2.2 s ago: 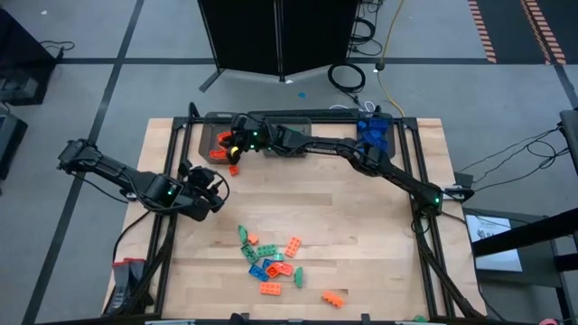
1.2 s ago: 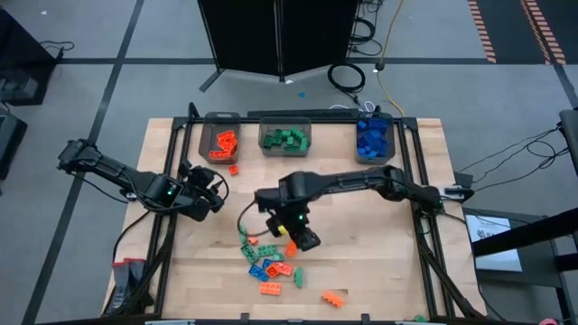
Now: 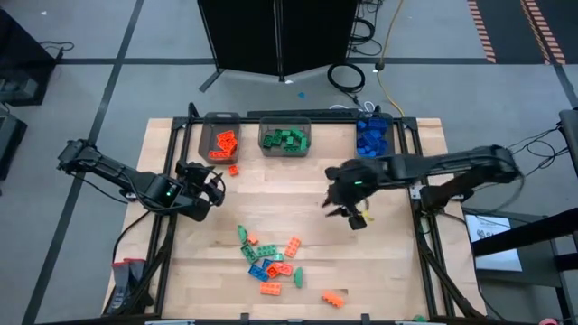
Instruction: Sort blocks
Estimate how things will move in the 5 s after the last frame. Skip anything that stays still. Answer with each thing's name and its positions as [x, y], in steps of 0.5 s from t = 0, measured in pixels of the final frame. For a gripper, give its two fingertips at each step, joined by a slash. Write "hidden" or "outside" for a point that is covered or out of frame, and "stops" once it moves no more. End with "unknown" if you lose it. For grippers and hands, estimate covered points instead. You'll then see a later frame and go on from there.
long orange brick: [293, 246] [293, 246] [293, 246] [293, 246] [293, 246] [293, 246] [292, 247] [290, 243] [284, 219] [278, 196] [263, 149]
robot's right gripper: [325, 216]/[321, 209] [307, 211]/[305, 203] [297, 214]/[295, 207] [300, 221]/[295, 208] [290, 241]/[280, 226] [298, 255]/[286, 243] [299, 254]/[288, 243] [295, 248]/[291, 243] [292, 237]/[289, 230] [278, 201]/[277, 193] [264, 149]/[266, 141]

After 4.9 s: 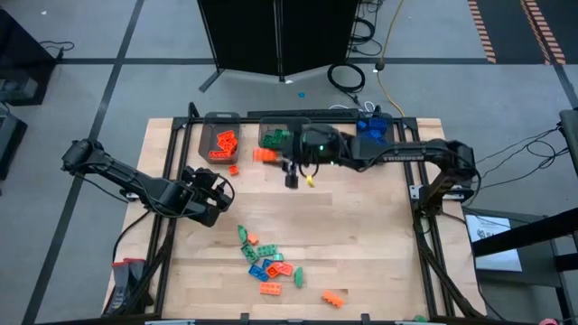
long orange brick: [265, 155] [258, 123] [228, 117] [223, 118] [226, 120] [224, 127] [224, 125] [220, 130] stops
robot's right gripper: [264, 160]/[265, 152] [257, 126]/[260, 120] [227, 120]/[231, 114] [222, 121]/[225, 116] [224, 123]/[227, 119] [222, 131]/[226, 127] [222, 127]/[229, 122] [216, 132]/[221, 123] [271, 125]/[270, 110] [337, 205]/[337, 189] [345, 264]/[351, 251]

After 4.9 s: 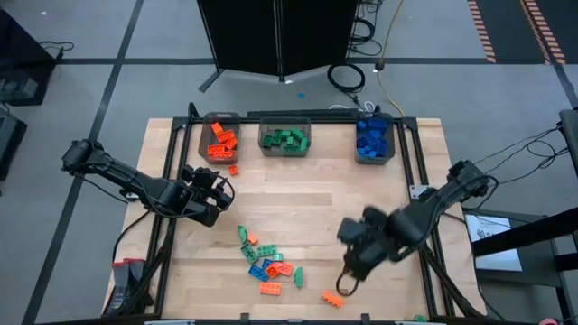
long orange brick: [332, 299] [332, 299] [331, 299] [330, 299] [330, 298] hidden hidden hidden hidden [233, 116] [228, 125]
robot's right gripper: [347, 251]/[353, 237] [336, 289]/[342, 277] [333, 305]/[337, 292] [329, 305]/[333, 292] [329, 301]/[332, 292] [332, 295]/[334, 288] [323, 250]/[326, 243] [289, 184]/[293, 178] [270, 130]/[274, 125] [226, 118]/[231, 113] [219, 129]/[223, 125]

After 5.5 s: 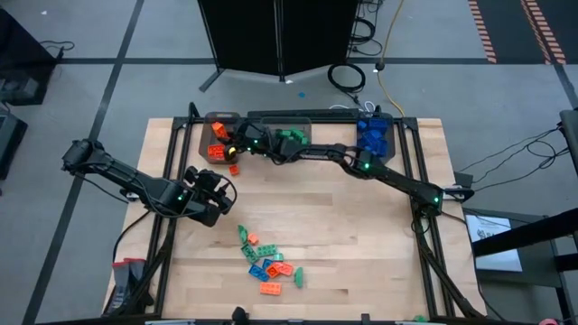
robot's left gripper: [222, 177]/[228, 183] [222, 177]/[229, 183] [222, 177]/[229, 184] [222, 178]/[229, 184] [211, 162]/[218, 167] [198, 153]/[200, 154] stops
robot's right gripper: [219, 136]/[223, 132] [222, 141]/[226, 138] [218, 142]/[224, 136] [217, 120]/[221, 112] [236, 151]/[236, 151] [223, 156]/[223, 156] [228, 170]/[228, 170] [232, 169]/[232, 169] [241, 180]/[241, 180] [231, 193]/[231, 193] [227, 167]/[227, 167]

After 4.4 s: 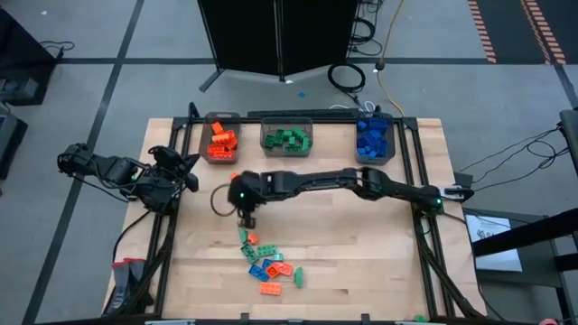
small orange brick: [235, 177] hidden hidden hidden [280, 213] hidden hidden hidden hidden hidden [219, 144]
robot's right gripper: [237, 202]/[237, 202] [228, 167]/[228, 167] [227, 172]/[227, 172] [239, 186]/[239, 186] [268, 211]/[268, 211] [281, 203]/[281, 201] [277, 217]/[268, 202] [280, 224]/[271, 211] [279, 214]/[276, 207] [266, 206]/[264, 200] [220, 160]/[222, 153]

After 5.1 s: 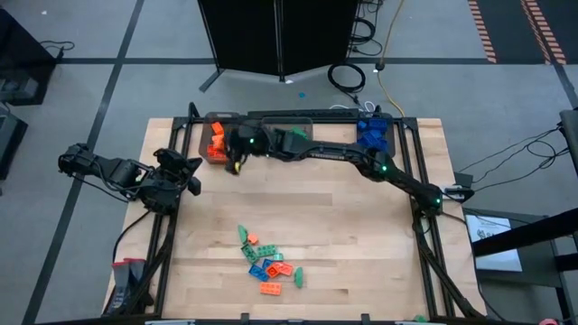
robot's right gripper: [218, 148]/[220, 142] [218, 137]/[222, 131] [221, 144]/[225, 139] [224, 146]/[228, 141] [221, 149]/[229, 139] [219, 165]/[218, 151] [282, 239]/[277, 228] [298, 275]/[293, 264] [295, 290]/[288, 281] [306, 282]/[299, 273] [300, 280]/[294, 271]

